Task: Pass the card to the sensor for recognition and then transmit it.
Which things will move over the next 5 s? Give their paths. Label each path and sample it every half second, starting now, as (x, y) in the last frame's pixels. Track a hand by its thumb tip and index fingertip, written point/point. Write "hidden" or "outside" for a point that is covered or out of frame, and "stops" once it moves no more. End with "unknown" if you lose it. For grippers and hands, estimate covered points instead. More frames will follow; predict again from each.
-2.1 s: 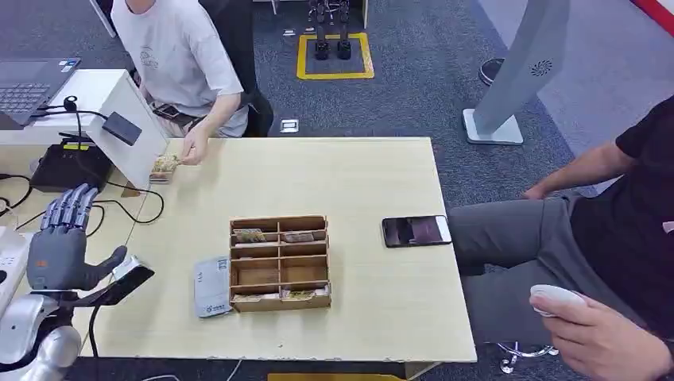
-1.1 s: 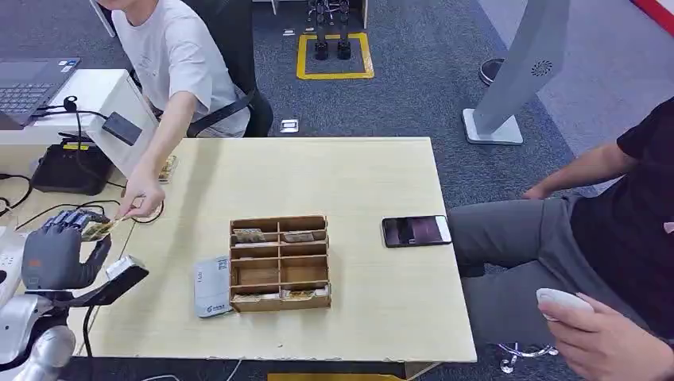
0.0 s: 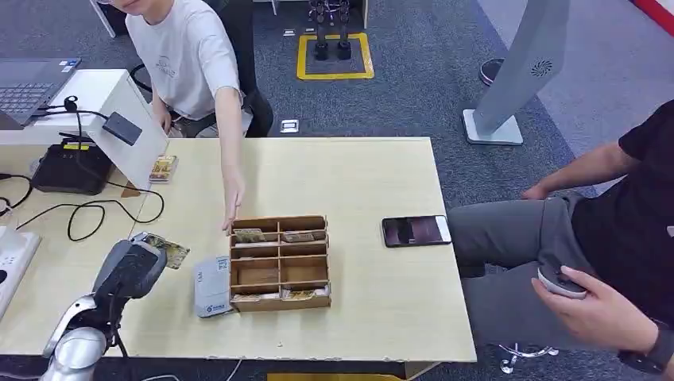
yellow-green picture card: (167, 251) (196, 245) (201, 247) (201, 251) (197, 261) (197, 273) (199, 271) (201, 261) (203, 251) (161, 202) (118, 153)
wooden compartment organizer: (280, 263) (293, 270) stops
yellow picture card: (250, 299) (261, 304) stops
white and gray handheld controller: (562, 281) (534, 283) (533, 294) (540, 303) (538, 301) (529, 301) (543, 295) (573, 286) (602, 277) (577, 259) (552, 241)
five-fingered robot hand: (157, 253)/(159, 242) (186, 248)/(187, 237) (193, 249)/(193, 238) (193, 253)/(194, 241) (190, 262)/(190, 249) (191, 273)/(192, 259) (193, 272)/(195, 258) (193, 263)/(194, 250) (194, 255)/(194, 243) (156, 206)/(153, 195) (119, 158)/(112, 147)
white-shirted person's right-side hand: (238, 208)/(229, 235) (240, 215)/(244, 232) (238, 209)/(249, 223) (234, 199)/(248, 211) (231, 195)/(245, 206) (231, 195)/(245, 206) (231, 195)/(245, 206) (231, 195)/(245, 206) (232, 195)/(245, 206) (182, 169)/(192, 179) (133, 143)/(138, 151)
black-shirted person's right-side hand with watch: (561, 268)/(532, 280) (531, 272)/(507, 285) (529, 282)/(505, 295) (536, 288)/(512, 303) (535, 287)/(513, 301) (526, 288)/(506, 302) (543, 282)/(517, 296) (578, 269)/(541, 282) (613, 257)/(566, 268) (588, 246)/(546, 253) (563, 236)/(527, 238)

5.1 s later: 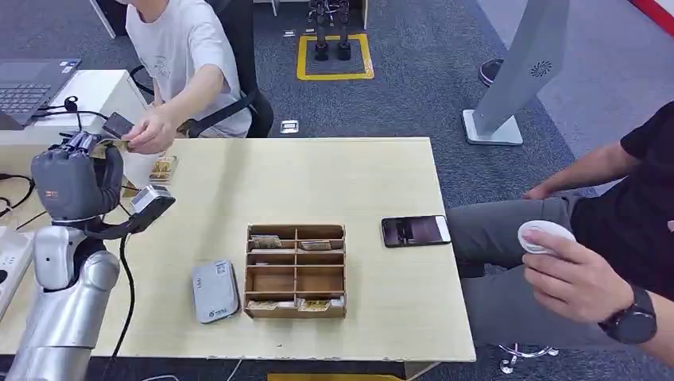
yellow-green picture card: (110, 143) (143, 148) (165, 157) (161, 165) stops
wooden compartment organizer: (296, 272) (296, 272) (296, 272) (296, 272) (296, 272) (296, 272) (296, 272) (296, 272) (292, 275) (288, 278) (283, 282)
white and gray handheld controller: (547, 238) (628, 236) hidden (672, 232) (640, 240) (615, 248) (606, 252) (598, 255) hidden hidden hidden
five-fingered robot hand: (112, 148)/(104, 138) (155, 181)/(126, 131) (193, 240)/(163, 166) (225, 290)/(219, 218) (249, 320)/(259, 254) (262, 319)/(281, 263) (262, 323)/(281, 266) (262, 328)/(280, 270) (261, 324)/(276, 279) (260, 318)/(271, 291) (258, 313)/(266, 302)
white-shirted person's right-side hand: (123, 138)/(127, 145) (159, 142)/(159, 148) (175, 146)/(172, 155) (168, 150)/(172, 166) (166, 157)/(175, 165) (164, 156)/(165, 165) (166, 155)/(171, 168) (168, 155)/(176, 171) (168, 157)/(175, 173) stops
black-shirted person's right-side hand with watch: (558, 234)/(523, 235) (636, 229)/(599, 230) outside (672, 223)/(663, 219) (655, 235)/(614, 234) (629, 244)/(590, 242) (620, 248)/(582, 246) (611, 252)/(574, 250) (628, 238)/(601, 237) (651, 219)/(636, 219) (672, 200)/(671, 202)

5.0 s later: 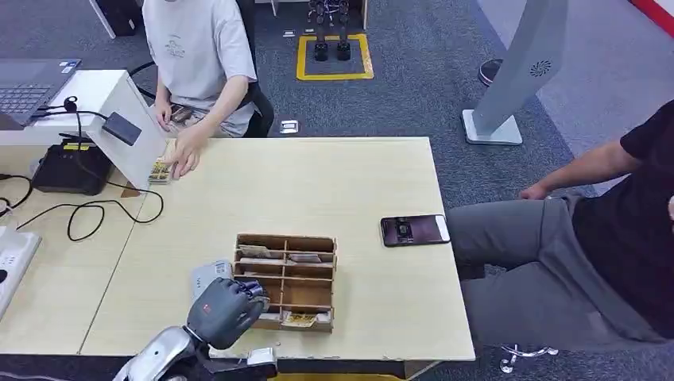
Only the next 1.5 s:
five-fingered robot hand: (258, 313)/(266, 302) (208, 240)/(212, 228) (158, 167)/(157, 155) (118, 109)/(114, 96)
white-shirted person's right-side hand: (166, 161)/(172, 177) (153, 140)/(158, 161) (140, 120)/(145, 145) (130, 103)/(135, 133)
black-shirted person's right-side hand with watch: (672, 200)/(671, 202) (648, 206)/(631, 210) (621, 213)/(590, 219) (600, 218)/(558, 225)

